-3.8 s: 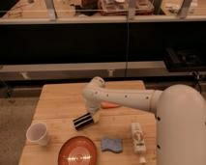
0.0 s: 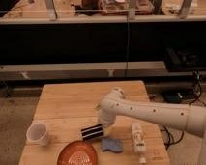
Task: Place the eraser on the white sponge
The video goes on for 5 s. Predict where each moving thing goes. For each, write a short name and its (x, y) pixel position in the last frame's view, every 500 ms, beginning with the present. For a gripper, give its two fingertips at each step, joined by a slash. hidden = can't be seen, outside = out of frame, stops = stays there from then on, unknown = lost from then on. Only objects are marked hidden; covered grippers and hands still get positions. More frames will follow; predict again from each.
black eraser with white stripes: (92, 132) (94, 134) (96, 131) (97, 131) (99, 131) (100, 132) (101, 132) (102, 133) (103, 133) (105, 134) (106, 134)
robot's right gripper: (101, 129)/(100, 126) (103, 130)/(101, 127) (104, 130)/(102, 126) (109, 126)/(107, 123) (113, 127)/(112, 123) (118, 129)/(117, 126) (118, 131)/(117, 129) (118, 132)/(117, 130) stops

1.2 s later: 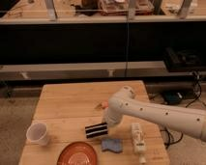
black eraser with white stripes: (97, 130) (98, 131) (99, 131) (100, 132) (101, 133) (103, 133) (104, 134) (105, 134) (106, 135) (108, 135) (109, 136)
robot's right gripper: (105, 128)/(104, 124) (110, 126)/(109, 123) (115, 127)/(113, 124) (120, 132)/(118, 127) (118, 131)/(117, 129) stops

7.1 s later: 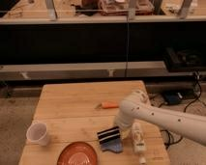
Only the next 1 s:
robot's right gripper: (119, 133)/(115, 127) (122, 139)/(112, 122) (123, 140)/(110, 120)

